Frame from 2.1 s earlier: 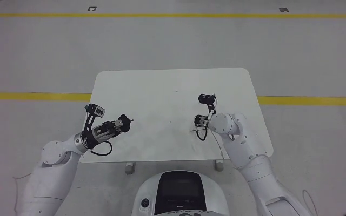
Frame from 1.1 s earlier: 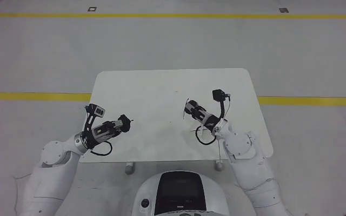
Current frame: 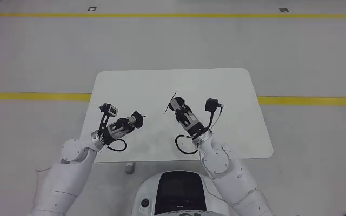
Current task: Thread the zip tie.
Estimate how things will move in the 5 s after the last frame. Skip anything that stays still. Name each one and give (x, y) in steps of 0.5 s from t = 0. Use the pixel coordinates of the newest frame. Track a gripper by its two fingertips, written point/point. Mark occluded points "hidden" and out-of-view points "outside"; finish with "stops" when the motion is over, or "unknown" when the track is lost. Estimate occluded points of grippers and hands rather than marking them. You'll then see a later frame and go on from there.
black zip tie: (170, 103) (166, 104) (164, 104) (162, 105) (160, 105) (160, 106) (159, 106) (159, 108) (158, 111) (156, 113) (155, 115)
black zip tie: (137, 119) (140, 118) (143, 119) (145, 119) stops
robot's left gripper: (142, 116)/(142, 116) (145, 115)/(144, 115) (151, 116)/(151, 116) stops
robot's right gripper: (171, 99)/(171, 99) (167, 100)/(167, 100) (163, 101)/(163, 101) (162, 102)/(162, 102) (161, 103)/(161, 103) (159, 104)/(159, 103) (159, 104)/(160, 104) (160, 105)/(160, 105) (159, 107)/(160, 107) (157, 110)/(158, 109) (157, 110)/(158, 110)

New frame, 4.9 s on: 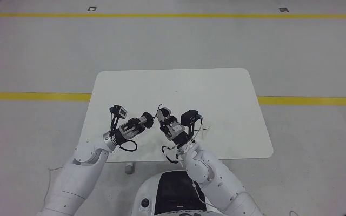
black zip tie: (155, 115) (154, 114) (153, 113) (151, 110) (149, 107) stops
black zip tie: (147, 119) (146, 118) (145, 116) (143, 114) (141, 111) (139, 109) stops
robot's left gripper: (152, 116)/(152, 116) (152, 116)/(152, 116) (151, 114)/(151, 114) (147, 113)/(146, 113) (144, 112)/(144, 112) (143, 106)/(143, 106) stops
robot's right gripper: (157, 110)/(158, 110) (155, 110)/(165, 105) (151, 118)/(178, 100) (153, 122)/(183, 97) (156, 117)/(185, 94) (150, 124)/(178, 98) (145, 123)/(171, 98) (146, 114)/(160, 100) (152, 108)/(153, 107) (155, 107)/(155, 107) (157, 106)/(157, 106)

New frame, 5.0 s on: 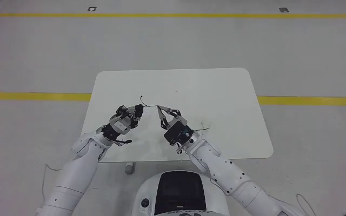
black zip tie: (148, 105) (150, 105) (152, 105) (155, 105) (158, 105) (159, 107) (159, 110) stops
robot's right gripper: (157, 106)/(157, 106) (160, 105)/(161, 105) (163, 105)/(163, 105) (166, 104)/(166, 104) (169, 104)/(169, 104) (173, 105)/(173, 105) (167, 115)/(188, 99) (176, 120)/(201, 101) stops

